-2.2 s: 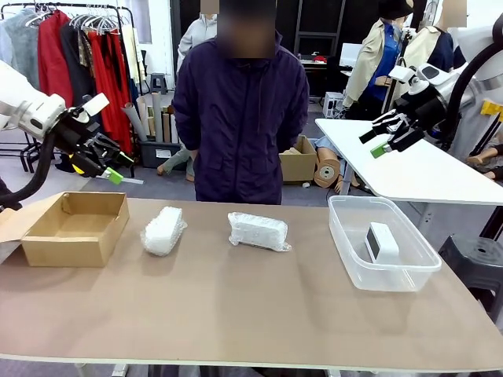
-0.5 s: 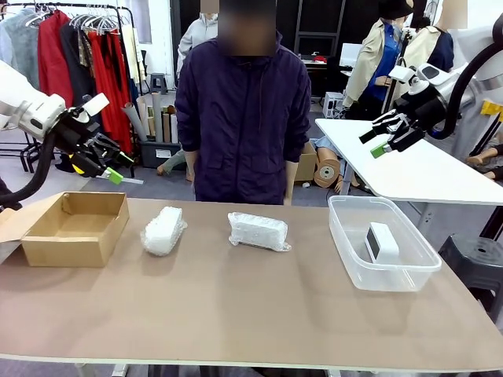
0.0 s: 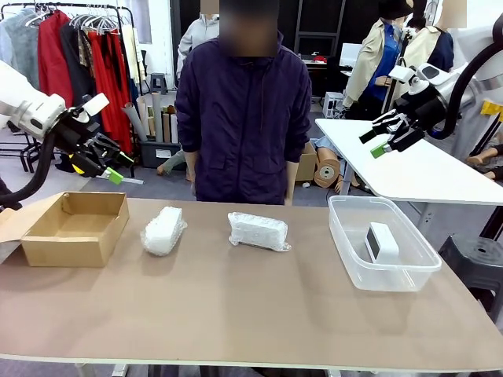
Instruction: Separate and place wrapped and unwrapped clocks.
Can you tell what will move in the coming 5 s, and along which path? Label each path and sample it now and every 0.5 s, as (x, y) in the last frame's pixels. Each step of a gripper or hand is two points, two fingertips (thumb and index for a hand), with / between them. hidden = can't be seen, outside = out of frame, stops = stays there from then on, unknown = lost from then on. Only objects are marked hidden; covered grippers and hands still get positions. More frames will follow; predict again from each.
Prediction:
hand on the left: (197, 191)/(196, 197) (197, 191)/(196, 197) (196, 192)/(195, 197) (196, 192)/(193, 198) (198, 191)/(196, 197) (201, 189)/(199, 195) (206, 187)/(204, 193) (209, 186)/(208, 192) stops
hand on the right: (285, 207)/(288, 214) (286, 204)/(289, 211) (288, 192)/(293, 196) (263, 167)/(273, 183) (261, 169)/(270, 189) (258, 170)/(267, 195) (260, 168)/(267, 195) (262, 166)/(268, 193) stops
robot's left gripper: (121, 181)/(132, 165) (121, 181)/(132, 165) (121, 181)/(132, 165) (121, 181)/(132, 165) (121, 181)/(132, 165) (121, 183)/(132, 167) (138, 179)/(149, 164) (171, 183)/(180, 167) (190, 195)/(199, 179) (195, 195)/(205, 179) (199, 199)/(209, 183)

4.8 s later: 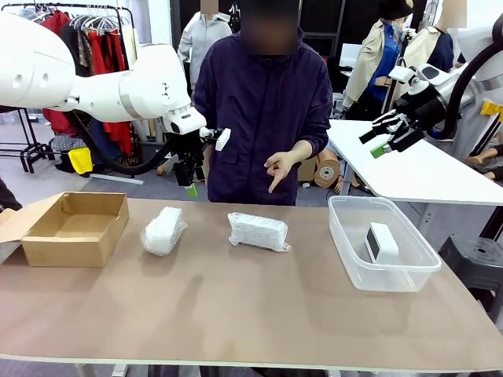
bubble-wrapped clock: (259, 232) (259, 232) (259, 232) (259, 232) (259, 232) (259, 232) (259, 231) (255, 218) (247, 186) (238, 153) (229, 126)
robot's left gripper: (195, 195)/(204, 179) (219, 209)/(229, 193) (237, 210)/(245, 193) (253, 221)/(260, 205) (256, 226)/(263, 209) (255, 233)/(262, 217) (254, 237)/(260, 226) (253, 229)/(258, 220) (240, 196)/(246, 189) (234, 156)/(240, 148) (223, 130)/(229, 122)

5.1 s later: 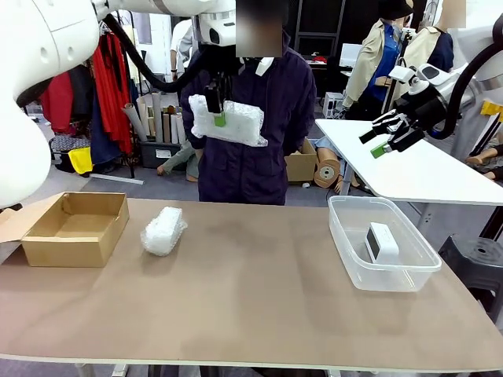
bubble-wrapped clock: (227, 121) (228, 126) (228, 126) (211, 118) (149, 136) (82, 162) (69, 171) (65, 176) (59, 179) (59, 180) (63, 187)
robot's left gripper: (222, 126)/(228, 118) (223, 129)/(228, 121) (223, 129)/(228, 121) (213, 126)/(213, 118) (159, 120)/(146, 112) (94, 164)/(75, 157) (74, 178)/(53, 171) (75, 179)/(55, 171) (69, 184)/(48, 177) (69, 173)/(51, 168) (79, 193)/(61, 189)

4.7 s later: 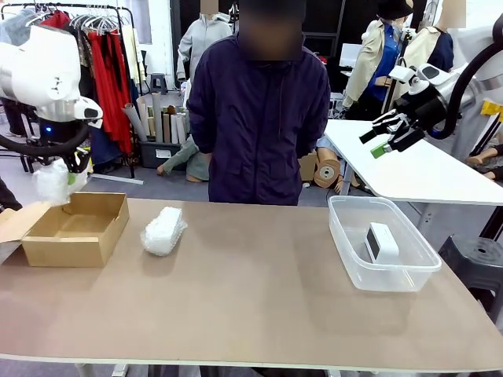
bubble-wrapped clock: (60, 181) (65, 192) (71, 203) (70, 205) (65, 214) (62, 223) stops
robot's left gripper: (70, 183)/(52, 178) (79, 197)/(62, 193) (79, 205)/(61, 201) (79, 206)/(62, 202) (75, 215)/(58, 211) (71, 227)/(54, 222) (73, 228)/(53, 223) (79, 218)/(47, 210) (84, 209)/(50, 202) stops

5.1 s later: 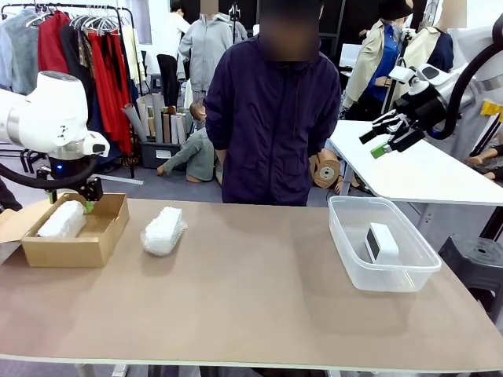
hand on the left: outside outside outside outside outside outside (209, 202)/(205, 208) (201, 199)/(196, 203) (185, 175)/(180, 181) (182, 162)/(176, 172) (188, 166)/(180, 178)
robot's left gripper: (87, 210)/(53, 202) (109, 203)/(85, 192) (127, 188)/(112, 176) (106, 171)/(109, 160) (87, 161)/(101, 146) (82, 160)/(93, 147) stops

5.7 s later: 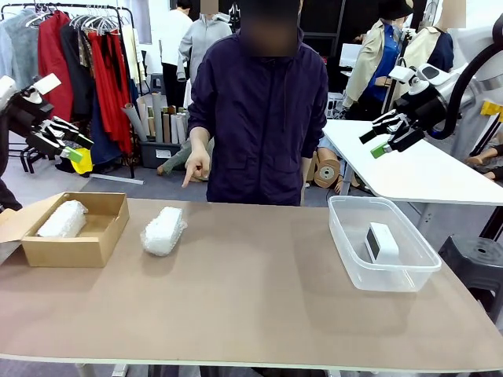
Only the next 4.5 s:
hand on the left: (197, 170)/(184, 186) (199, 169)/(184, 184) (200, 167)/(185, 181) (201, 167)/(185, 181) (201, 167)/(187, 181) (201, 168)/(187, 182) (201, 169)/(189, 185) (202, 169)/(190, 186) (205, 170)/(191, 186) (215, 175)/(194, 186)
robot's left gripper: (81, 160)/(91, 146) (81, 160)/(91, 146) (81, 162)/(92, 148) (100, 165)/(103, 149) (127, 172)/(117, 156) (138, 187)/(126, 168) (135, 184)/(122, 165) (136, 185)/(124, 167) (184, 217)/(163, 206) (199, 220)/(175, 211)

